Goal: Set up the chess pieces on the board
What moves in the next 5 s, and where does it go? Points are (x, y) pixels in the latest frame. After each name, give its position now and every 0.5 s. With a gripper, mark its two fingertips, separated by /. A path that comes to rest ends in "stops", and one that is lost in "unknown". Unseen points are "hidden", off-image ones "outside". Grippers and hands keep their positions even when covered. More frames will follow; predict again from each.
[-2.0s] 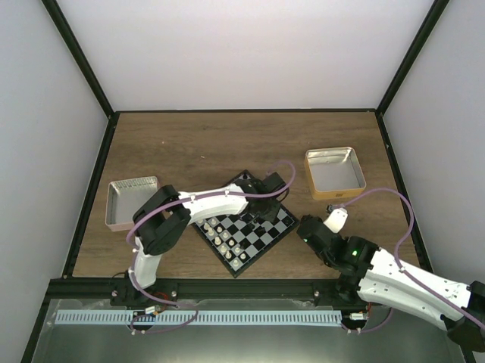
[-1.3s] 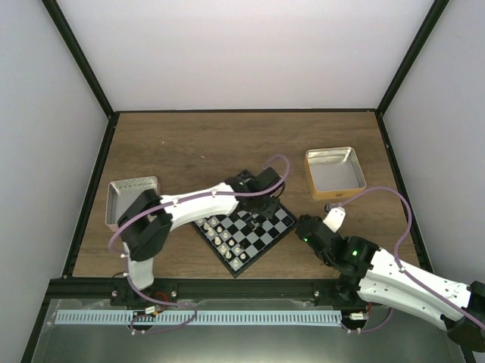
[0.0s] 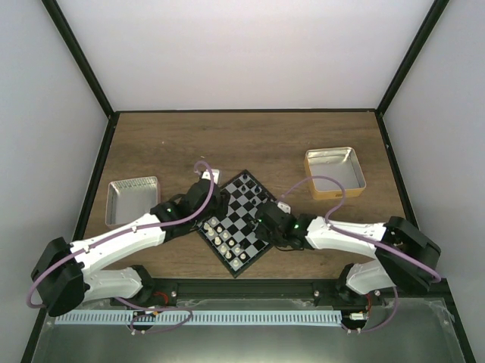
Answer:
black chess pawn: (246, 244) (246, 244) (246, 244) (246, 244) (246, 244) (251, 233) (254, 220) (254, 215) hidden hidden hidden
left gripper: (223, 213)/(229, 198) (223, 213)/(229, 197) (223, 213)/(229, 197) (223, 213)/(229, 197) (224, 214)/(230, 199) (232, 217)/(236, 203) (247, 217)/(248, 208) (254, 215)/(254, 211) (258, 218)/(259, 215) (265, 223)/(266, 219) (271, 228)/(273, 224)
right gripper: (257, 234)/(260, 226) (255, 239)/(258, 231) (254, 242)/(257, 234) (251, 244)/(255, 238) (250, 245)/(254, 241) (252, 235)/(254, 231) (253, 222)/(255, 218) (253, 218)/(255, 213) (263, 217)/(266, 210) (279, 213)/(283, 205) (294, 210)/(299, 200)

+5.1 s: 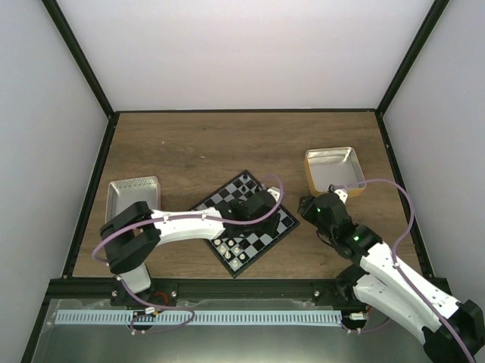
left gripper: (273, 229)/(275, 225) (274, 229)/(277, 225) (276, 228)/(279, 225) (276, 228)/(279, 225) (276, 228)/(279, 225) (275, 228)/(279, 224) (267, 224)/(273, 218) (240, 212)/(246, 203) (225, 209)/(231, 198) (211, 206)/(217, 193) (217, 207)/(222, 194)
right gripper: (299, 209)/(304, 199) (299, 211)/(304, 201) (299, 212)/(304, 202) (299, 213)/(304, 202) (298, 213)/(304, 202) (297, 213)/(304, 202) (294, 212)/(298, 201) (280, 213)/(278, 201) (266, 224)/(268, 216) (252, 235)/(258, 231) (252, 235)/(257, 231)

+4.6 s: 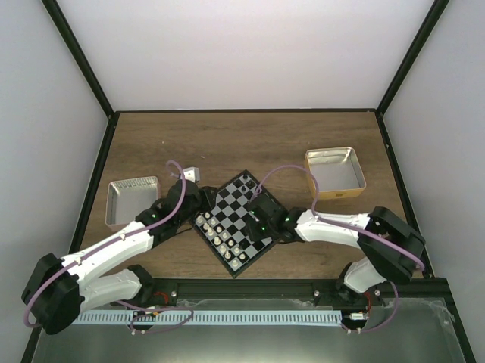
small black chess piece: hidden hidden hidden hidden (253, 216) (258, 209) (268, 200) hidden hidden hidden hidden
left gripper: (211, 206)/(217, 193) (219, 207)/(223, 195) (231, 209)/(233, 198) (243, 213)/(244, 206) (253, 216)/(253, 212) (258, 210)/(258, 206) (268, 202)/(269, 198) (272, 206)/(275, 203) (272, 217)/(276, 214) (278, 219)/(282, 216) (281, 221)/(285, 218)
right gripper: (252, 235)/(258, 231) (252, 235)/(257, 231) (252, 230)/(255, 226) (252, 224)/(255, 220) (252, 219)/(255, 215) (263, 218)/(267, 210) (286, 215)/(291, 203) (297, 215)/(303, 203) stops

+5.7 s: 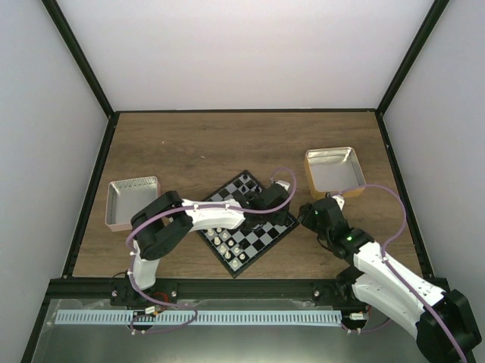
black chess piece: hidden hidden hidden (288, 199) (288, 199) (286, 196) (275, 181) (266, 186) (266, 189) (269, 192) (274, 196)
left gripper: (281, 222)/(285, 219) (281, 223)/(286, 219) (277, 213)/(283, 206) (260, 207)/(266, 197) (252, 207)/(258, 196) (254, 208)/(261, 196) (267, 206)/(272, 197) (266, 196)/(267, 187) (267, 194)/(267, 188) (270, 195)/(270, 191) (276, 205)/(278, 201)
right gripper: (299, 218)/(304, 206) (298, 218)/(303, 206) (289, 204)/(294, 194) (282, 192)/(288, 187) (284, 200)/(291, 197) (284, 197)/(287, 194) (275, 181)/(275, 177) (267, 188)/(267, 184) (266, 191)/(266, 186) (276, 194)/(275, 183) (304, 196)/(304, 181)

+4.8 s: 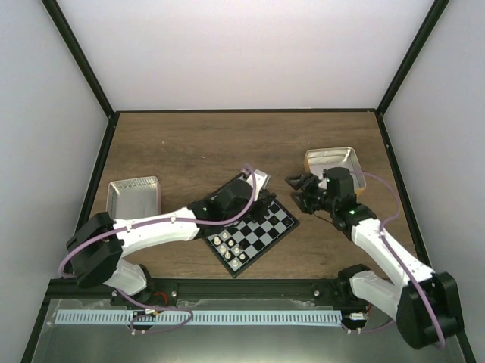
black chess piece: (274, 196) hidden hidden hidden hidden hidden (281, 214) hidden hidden hidden hidden
left gripper: (273, 199)/(274, 194) (281, 214)/(284, 211) (282, 219)/(286, 216) (282, 219)/(286, 216) (282, 219)/(286, 216) (281, 219)/(288, 214) (251, 204)/(256, 196) (229, 195)/(235, 184) (224, 193)/(229, 183) (218, 191)/(223, 181) (222, 193)/(225, 184)
right gripper: (291, 196)/(286, 179) (325, 195)/(331, 184) (332, 196)/(340, 186) (329, 198)/(338, 187) (327, 199)/(336, 188) (325, 198)/(333, 187) (302, 205)/(301, 192) (282, 212)/(277, 199) (270, 217)/(269, 207) (257, 222)/(260, 215) (252, 224)/(256, 219)

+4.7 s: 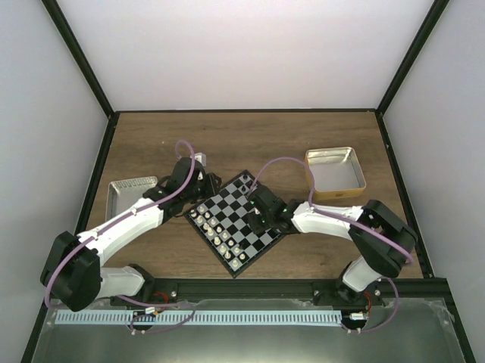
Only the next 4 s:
black chess pawn: (253, 221) hidden hidden (248, 205) (251, 201) (256, 193) hidden hidden hidden
left gripper: (215, 191)/(221, 180) (228, 196)/(230, 187) (242, 200)/(243, 193) (249, 204)/(249, 198) (251, 203)/(252, 199) (257, 196)/(258, 193) (269, 209)/(273, 206) (273, 213)/(277, 210) (274, 215)/(278, 212)
right gripper: (252, 225)/(256, 219) (253, 223)/(256, 218) (250, 214)/(252, 210) (247, 207)/(248, 204) (254, 208)/(256, 202) (275, 209)/(278, 196) (303, 211)/(310, 198) stops

